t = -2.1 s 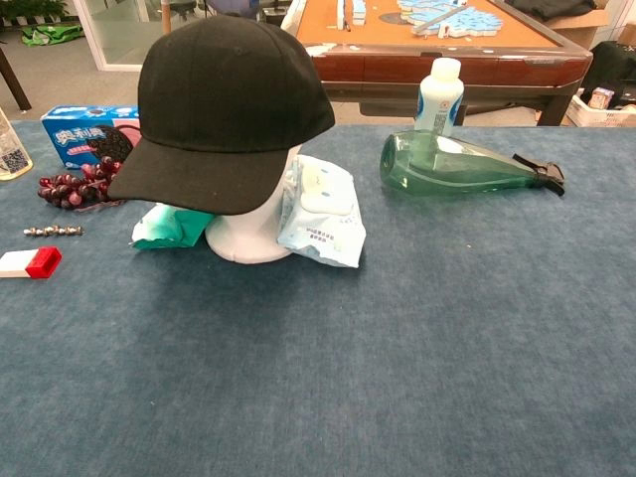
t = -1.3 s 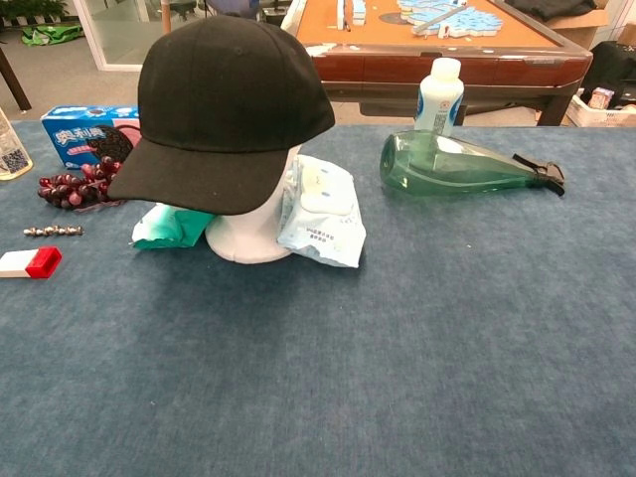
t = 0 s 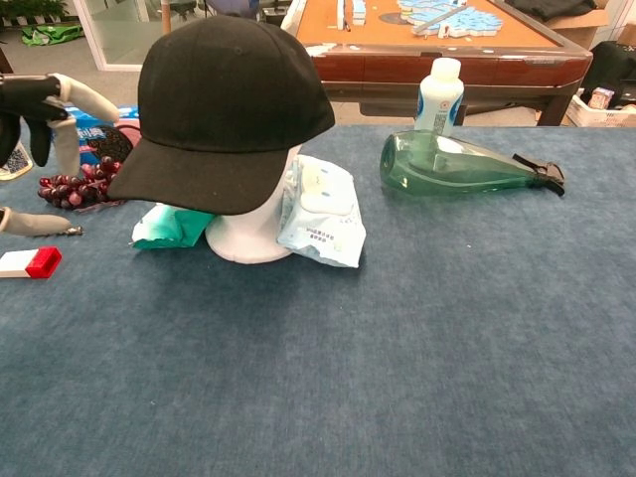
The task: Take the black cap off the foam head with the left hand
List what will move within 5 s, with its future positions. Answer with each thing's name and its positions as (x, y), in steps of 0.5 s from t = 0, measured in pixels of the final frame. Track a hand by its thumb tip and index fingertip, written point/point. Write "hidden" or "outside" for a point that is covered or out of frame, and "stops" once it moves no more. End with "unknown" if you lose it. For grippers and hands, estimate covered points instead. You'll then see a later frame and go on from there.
black baseball cap: (224, 115) (224, 115) (224, 115) (223, 121) (223, 122) (223, 122) (224, 117) (226, 108) (229, 99) (231, 86) (227, 77)
left robot hand: (69, 225)/(116, 117) (109, 223)/(161, 112) (138, 227)/(191, 122) (147, 238)/(199, 136) (147, 233)/(196, 129) (159, 228)/(207, 125) (172, 214)/(210, 112) (171, 193)/(191, 113) (171, 174)/(178, 132) (162, 148)/(166, 131) (157, 116)/(161, 98)

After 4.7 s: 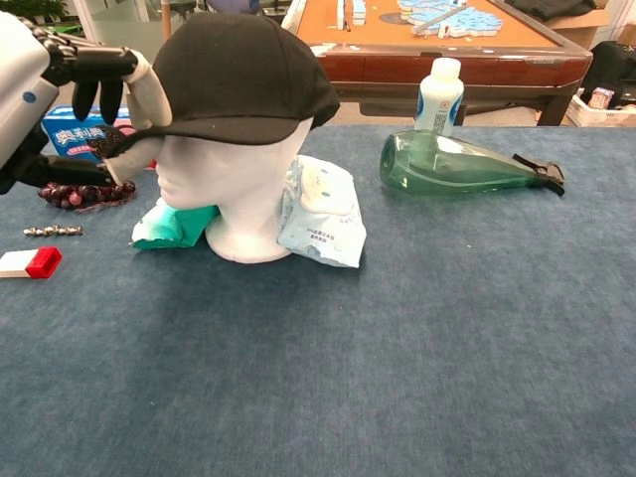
black baseball cap: (230, 82) (225, 73) (215, 64) (207, 46) (204, 20) (169, 2) (76, 17) (39, 88) (29, 127) (14, 155) (2, 188)
left robot hand: (161, 139)/(166, 122) (154, 100)/(158, 82) (142, 54)/(146, 37) (139, 3)/(143, 0) (147, 0)/(151, 0) outside outside outside outside outside outside

